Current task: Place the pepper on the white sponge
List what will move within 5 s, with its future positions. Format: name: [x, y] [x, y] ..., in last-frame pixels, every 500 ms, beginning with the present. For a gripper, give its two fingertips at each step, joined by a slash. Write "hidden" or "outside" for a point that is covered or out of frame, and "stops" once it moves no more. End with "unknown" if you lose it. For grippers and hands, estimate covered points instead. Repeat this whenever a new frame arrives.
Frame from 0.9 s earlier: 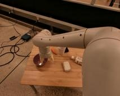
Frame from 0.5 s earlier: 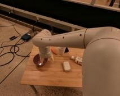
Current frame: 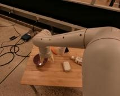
robot's right gripper: [42, 63]/[53, 62] [42, 63]/[53, 62] [42, 63]/[53, 62] [42, 62]/[53, 60] [41, 59]/[50, 54] [45, 53]/[53, 49] [46, 52]/[53, 48] [47, 52]/[54, 48] [47, 53]/[54, 49] [48, 53]/[53, 49] [51, 52]/[51, 51]

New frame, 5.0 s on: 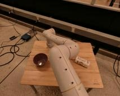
orange-red pepper: hidden hidden [52, 53] [54, 55] [58, 60] [61, 65] [63, 67] [66, 68] [67, 68] [67, 67] [67, 67]
robot's right gripper: [51, 52]/[51, 51] [49, 51]/[50, 51] [50, 52]/[51, 52] [53, 55]/[54, 54] [57, 59]/[58, 59] [61, 62]/[62, 62] [63, 65]/[63, 65] [66, 65]/[66, 65] [66, 66]/[68, 66] [63, 66]/[71, 65] [61, 66]/[73, 65]

